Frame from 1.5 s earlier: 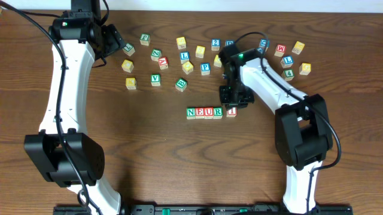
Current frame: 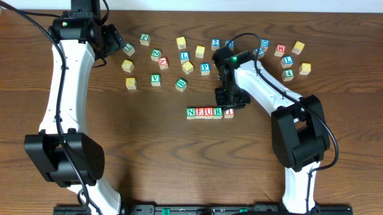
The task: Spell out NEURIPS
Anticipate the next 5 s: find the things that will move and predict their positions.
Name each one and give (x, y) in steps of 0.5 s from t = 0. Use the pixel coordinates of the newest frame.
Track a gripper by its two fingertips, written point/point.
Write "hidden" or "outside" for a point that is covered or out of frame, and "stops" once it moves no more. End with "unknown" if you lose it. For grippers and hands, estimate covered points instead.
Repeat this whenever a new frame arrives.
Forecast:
robot's right gripper: (225, 110)/(233, 109) (221, 107)/(234, 106) (235, 100)/(244, 100) (241, 111)/(246, 111) (236, 112)/(241, 112) (231, 113)/(236, 113) (229, 113)/(235, 113) (233, 103)/(240, 104) (229, 77)/(241, 77) (227, 56)/(240, 57) (228, 40)/(241, 40)

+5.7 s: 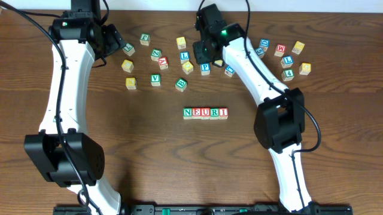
blue P block: (205, 69) (205, 69) (205, 69) (205, 69) (205, 69) (206, 69) (206, 69) (217, 70) (240, 77) (241, 105) (236, 112)
robot's right gripper: (199, 56)/(208, 54) (200, 60)/(209, 58) (200, 59)/(209, 57) (201, 63)/(209, 61) (201, 63)/(209, 62) (201, 64)/(209, 63) (203, 65)/(208, 65) (207, 65)/(212, 65) (238, 72)/(244, 71) (238, 101)/(243, 101) (234, 108)/(239, 108)

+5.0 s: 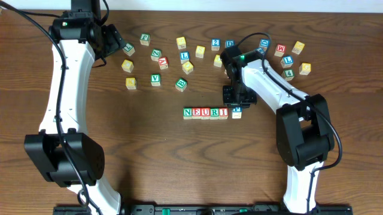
robot's right gripper: (234, 108)/(239, 108) (232, 109)/(239, 109) (231, 109)/(240, 109) (235, 99)/(244, 100) (243, 111)/(250, 111) (242, 113)/(248, 113) (238, 113)/(245, 113) (233, 99)/(246, 99) (211, 55)/(225, 55) (191, 57)/(205, 55) (192, 59)/(207, 57)

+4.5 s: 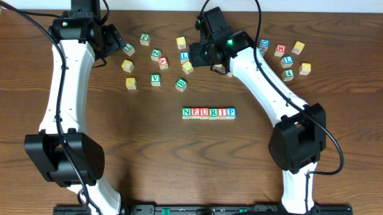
robot's right gripper: (191, 57)/(205, 55) (192, 59)/(207, 57) (193, 61)/(208, 60) (211, 58)/(226, 57) (241, 52)/(261, 56) (256, 51)/(277, 56) (256, 53)/(277, 58) (252, 54)/(274, 58) (221, 43)/(243, 44) (196, 40)/(215, 39) (193, 41)/(208, 42)

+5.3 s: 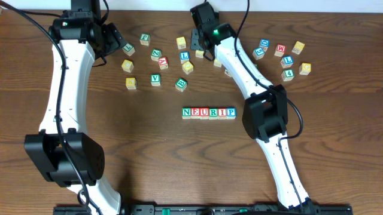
yellow S block: (200, 52) hidden hidden hidden hidden (225, 68) (224, 78) (224, 78) (223, 78) (222, 78) hidden
robot's right gripper: (196, 42)/(210, 43) (197, 49)/(209, 51) (198, 51)/(206, 51) (199, 51)/(205, 51) (208, 35)/(215, 34) (235, 67)/(244, 66) (227, 68)/(234, 68) (225, 71)/(226, 71) (221, 71)/(221, 71) (221, 70)/(221, 70) (212, 81)/(212, 81)

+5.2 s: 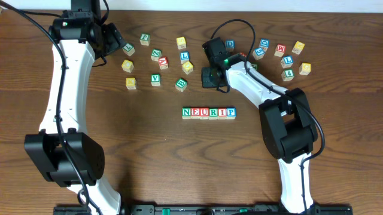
yellow S block: hidden (221, 81) (221, 81) (221, 81) (221, 81) (221, 81) (221, 81) (221, 82) (221, 82) (223, 84) (227, 86)
robot's right gripper: (211, 81)/(211, 81) (207, 65)/(215, 66) (214, 63)/(228, 70) (215, 74)/(225, 80) (215, 74)/(225, 80) (211, 74)/(223, 74) (213, 77)/(223, 75) (214, 79)/(224, 76) (216, 81)/(223, 78) (219, 80)/(222, 79) (225, 85)/(228, 83)

